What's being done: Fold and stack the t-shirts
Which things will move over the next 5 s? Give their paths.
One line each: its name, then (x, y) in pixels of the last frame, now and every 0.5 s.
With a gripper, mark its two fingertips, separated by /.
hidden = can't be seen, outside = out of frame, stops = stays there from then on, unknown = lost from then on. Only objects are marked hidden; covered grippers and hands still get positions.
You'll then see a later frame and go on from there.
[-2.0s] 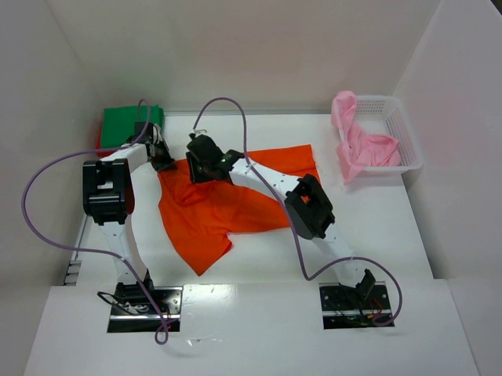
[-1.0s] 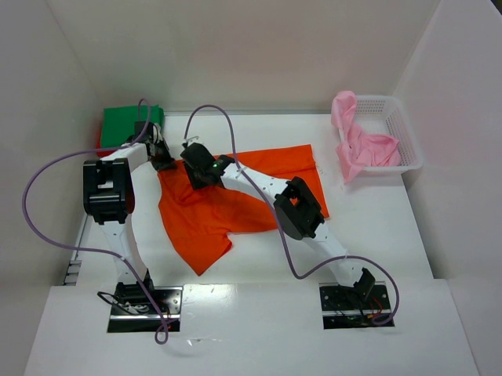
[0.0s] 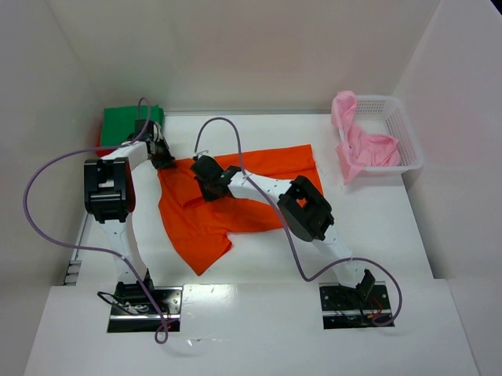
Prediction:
orange t-shirt: (236, 198) (232, 201) (232, 201) (232, 201) (232, 197) (232, 193) (233, 189) stops
robot's left gripper: (175, 166)/(175, 166) (175, 165)/(175, 165) (172, 163)/(177, 161) (174, 156)/(178, 154) (174, 170)/(174, 170) (172, 169)/(172, 169) (179, 154)/(179, 154) (173, 152)/(184, 149) (156, 153)/(180, 146) (163, 206)/(184, 194) (164, 209)/(184, 195)
robot's right gripper: (208, 198)/(208, 198) (205, 207)/(209, 206) (232, 168)/(236, 168) (271, 151)/(271, 151) (288, 155)/(288, 155) (290, 153)/(290, 153) (305, 150)/(305, 150) (307, 138)/(311, 139) (316, 132)/(341, 141) (306, 189)/(328, 199) (304, 202)/(319, 209)

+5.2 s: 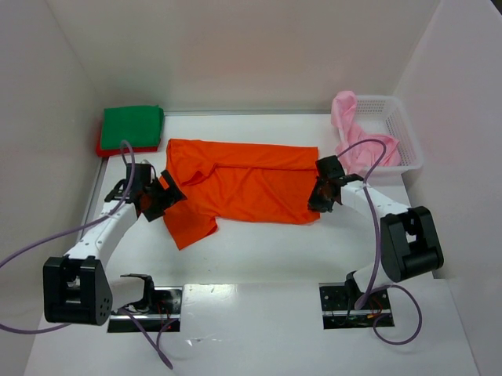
robot's left gripper: (165, 212)/(185, 198) (166, 213)/(186, 199) (168, 212)/(187, 198) (168, 215)/(187, 201) (168, 216)/(187, 201) (169, 218)/(187, 203) (163, 225)/(181, 208) (160, 226)/(174, 212) (164, 221)/(172, 213) (168, 216)/(168, 216) (161, 215)/(161, 215)
robot's right gripper: (310, 208)/(311, 209) (311, 214)/(312, 215) (302, 211)/(322, 228) (310, 217)/(323, 227) (313, 223)/(321, 229) (315, 224)/(320, 229) (318, 222)/(319, 223) (325, 219)/(326, 220) stops

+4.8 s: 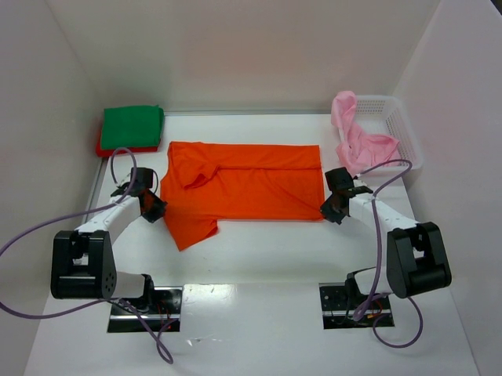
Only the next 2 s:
orange t-shirt: (237, 186) (237, 186) (239, 180) (241, 174) (242, 172)
robot's left gripper: (162, 214)/(162, 214) (162, 216)/(162, 216) (161, 203)/(161, 203) (162, 182)/(162, 182) (167, 166)/(167, 166)
robot's right gripper: (326, 217)/(327, 217) (327, 217)/(327, 217) (328, 210)/(328, 210) (334, 186)/(334, 186) (330, 172)/(330, 172)

